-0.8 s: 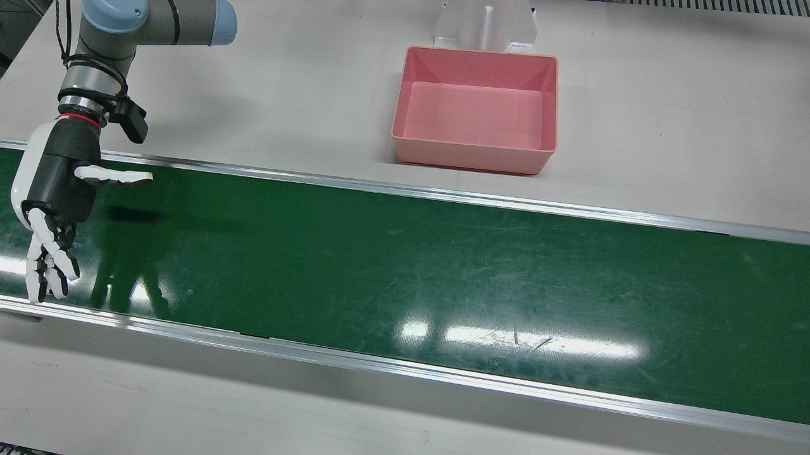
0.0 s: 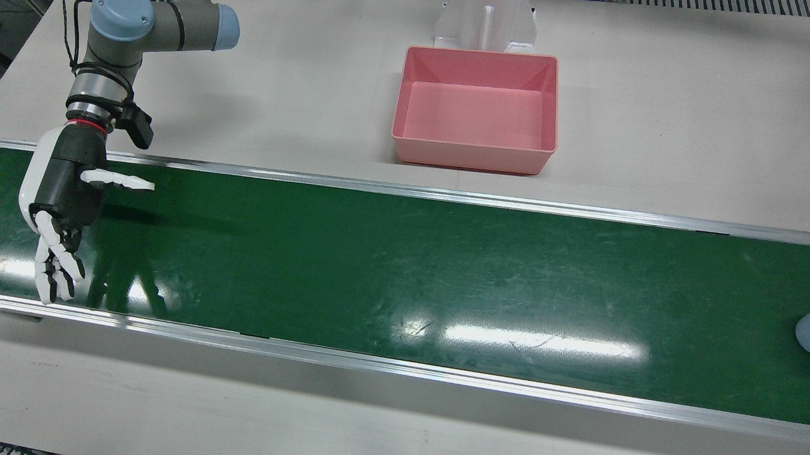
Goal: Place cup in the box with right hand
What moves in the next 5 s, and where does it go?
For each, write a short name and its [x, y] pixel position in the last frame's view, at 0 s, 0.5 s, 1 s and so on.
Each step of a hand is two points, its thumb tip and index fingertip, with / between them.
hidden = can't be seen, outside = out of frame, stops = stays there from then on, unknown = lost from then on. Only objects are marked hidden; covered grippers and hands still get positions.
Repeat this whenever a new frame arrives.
blue plastic cup: [809, 322] [766, 313] [704, 302] [627, 291] [554, 280] [480, 270] [407, 260] [336, 251] [272, 242] [212, 233] [155, 226]
robot hand: [153, 187]/[81, 277] [165, 179]/[95, 278] [170, 181]/[101, 278] [170, 188]/[102, 278] [172, 181]/[106, 276] [173, 178]/[109, 276] [172, 179]/[108, 276] [171, 181]/[108, 277] [170, 180]/[109, 277] [162, 185]/[105, 273] [150, 194]/[97, 265]

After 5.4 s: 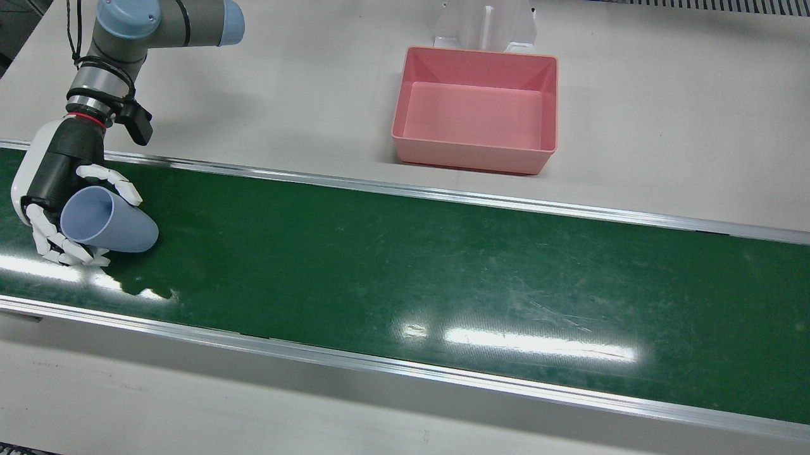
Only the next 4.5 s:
blue plastic cup: [108, 220] [127, 175] [158, 129] [344, 80] [406, 81] [449, 90] [493, 100] [496, 95] [498, 90] [500, 87]
robot hand: [139, 202]/[91, 259] [159, 153]/[114, 213] [189, 103]/[150, 167] [356, 48]/[356, 111] [395, 30]/[399, 100] [414, 18]/[416, 95] [432, 7]/[434, 91] outside outside outside

